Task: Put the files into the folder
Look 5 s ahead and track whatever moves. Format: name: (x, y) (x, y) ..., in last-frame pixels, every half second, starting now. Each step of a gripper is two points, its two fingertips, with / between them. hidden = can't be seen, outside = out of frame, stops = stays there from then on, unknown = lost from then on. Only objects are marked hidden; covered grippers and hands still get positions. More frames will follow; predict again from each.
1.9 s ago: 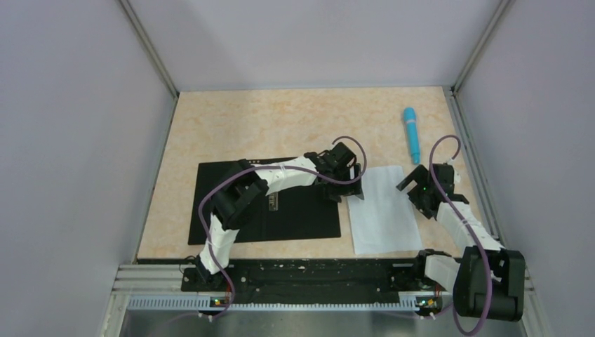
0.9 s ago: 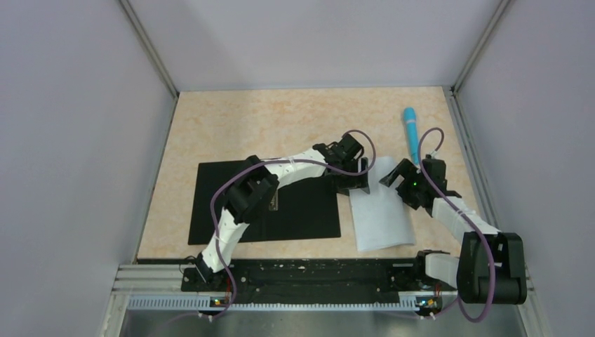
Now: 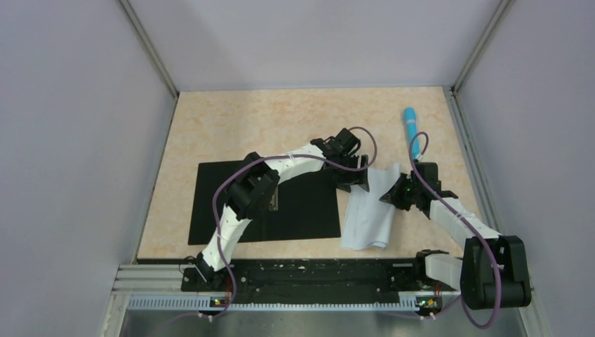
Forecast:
stack of white paper sheets: (370, 207) (366, 167) (353, 134) (345, 128) (339, 130) (336, 129) (325, 121) (320, 123) (336, 119) (333, 119) (332, 128)
robot's left gripper: (350, 190)/(367, 189) (322, 162)/(341, 158) (315, 126)/(329, 121) (320, 122)/(330, 119) (324, 121)/(328, 119) (327, 122)/(327, 122) (313, 112)/(313, 112) (303, 126)/(303, 126) (304, 118)/(304, 118) (303, 114)/(303, 114) (300, 135)/(300, 135)
robot's right gripper: (381, 199)/(381, 199) (372, 155)/(373, 156) (359, 117)/(359, 117) (349, 111)/(349, 111) (344, 116)/(344, 117) (343, 118)/(343, 119) (341, 108)/(349, 105) (361, 116)/(354, 97) (371, 148)/(355, 117) (368, 150)/(361, 115) (356, 141)/(353, 107)

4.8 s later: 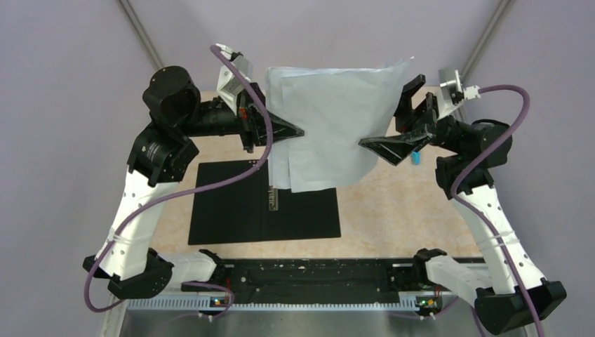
stack of white paper sheets: (331, 126) (334, 132) (325, 122) (322, 108) (330, 129) (328, 177) (326, 182) (325, 185) (324, 185) (323, 179) (322, 139)
robot's left gripper: (303, 129)/(303, 129) (298, 135)/(298, 135) (297, 105)/(297, 105) (303, 103)/(303, 103) (314, 119)/(314, 119) (313, 164)/(313, 164) (310, 169)/(310, 169) (308, 171)/(310, 171) (305, 173)/(309, 172) (305, 173)/(305, 173) (305, 133)/(305, 133)
robot's right gripper: (359, 139)/(361, 103) (362, 153)/(347, 117) (353, 141)/(350, 134) (335, 107)/(335, 107) (346, 119)/(348, 119) (350, 149)/(370, 150) (340, 169)/(342, 169) (332, 176)/(332, 176) (328, 178)/(328, 178) (328, 162)/(342, 164) (368, 118)/(386, 111)

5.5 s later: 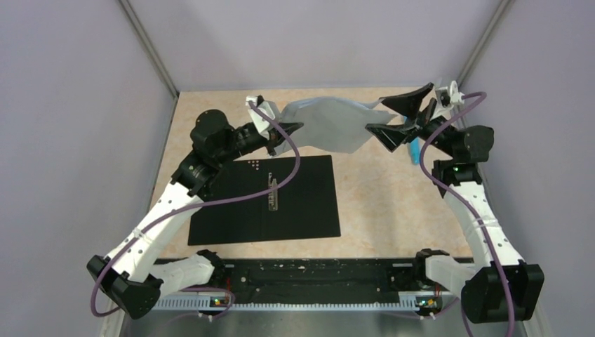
stack of white paper sheets: (333, 124) (337, 122) (340, 127) (340, 138) (345, 154) (344, 160) (345, 165) stops
robot's left gripper: (303, 122)/(303, 122) (309, 116)/(309, 116) (316, 126)/(316, 126) (318, 131)/(319, 133) (324, 148)/(325, 151) (326, 150)/(329, 154) (329, 155)/(332, 160) (325, 163)/(329, 170) (327, 164)/(331, 171) (326, 164)/(331, 172) (321, 162)/(327, 173)
robot's right gripper: (367, 124)/(379, 99) (361, 140)/(363, 109) (357, 134)/(358, 128) (355, 134)/(355, 133) (355, 146)/(355, 146) (354, 152)/(356, 150) (352, 162)/(359, 156) (350, 165)/(363, 155) stops

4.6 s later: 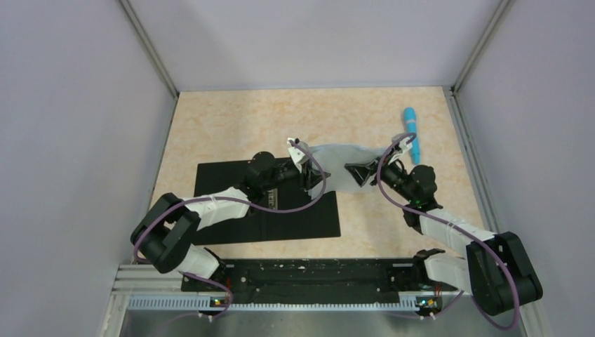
stack of white paper sheets: (345, 168) (344, 168) (343, 168) (343, 169) (342, 169) (342, 169) (341, 168) (338, 156) (331, 137) (328, 141) (326, 142)
robot's left gripper: (325, 163)/(331, 173) (321, 163)/(328, 174) (323, 165)/(328, 176) (325, 170)/(327, 175) (325, 171)/(329, 177) (323, 167)/(328, 176) (322, 169)/(326, 176) (321, 165)/(321, 165) (300, 134)/(300, 134) (301, 143)/(301, 143) (307, 139)/(307, 139)
robot's right gripper: (346, 164)/(359, 155) (346, 164)/(359, 155) (341, 165)/(353, 157) (342, 164)/(355, 156) (341, 164)/(354, 156) (340, 163)/(354, 155) (340, 162)/(354, 155) (339, 164)/(353, 155) (345, 153)/(350, 137) (347, 144)/(347, 144) (344, 140)/(344, 140)

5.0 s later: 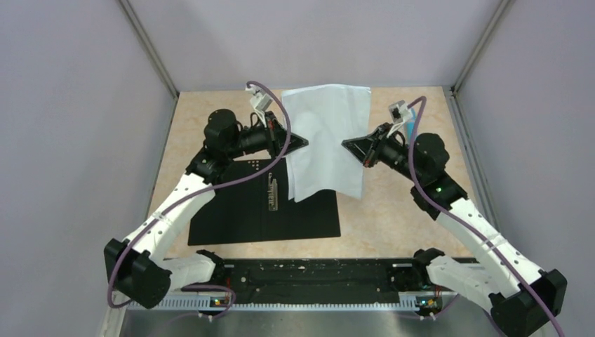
stack of white paper sheets: (326, 142) (314, 178) (309, 188) (307, 193) stops
robot's left gripper: (307, 140)/(307, 140) (300, 171)/(300, 171) (290, 184)/(292, 183) (281, 179)/(294, 175) (264, 182)/(269, 180) (266, 190)/(266, 190) (266, 189)/(266, 189) (266, 188)/(266, 188) stops
robot's right gripper: (343, 141)/(343, 141) (325, 173)/(326, 173) (321, 182)/(321, 182) (320, 188)/(321, 188) (321, 187)/(321, 187) (321, 186)/(321, 186) (322, 188)/(323, 188) (323, 188)/(323, 188) (320, 191)/(320, 191) (321, 190)/(321, 190) (319, 190)/(328, 189)

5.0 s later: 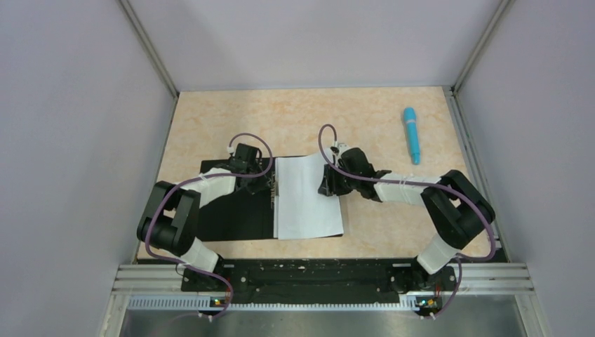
robot's right gripper: (319, 190)/(328, 189) (329, 184)/(344, 182) (299, 185)/(301, 185) (283, 187)/(284, 187) (284, 190)/(284, 189) (281, 187)/(282, 187) (315, 179)/(328, 179) (334, 198)/(347, 198) (330, 198)/(345, 198) stops

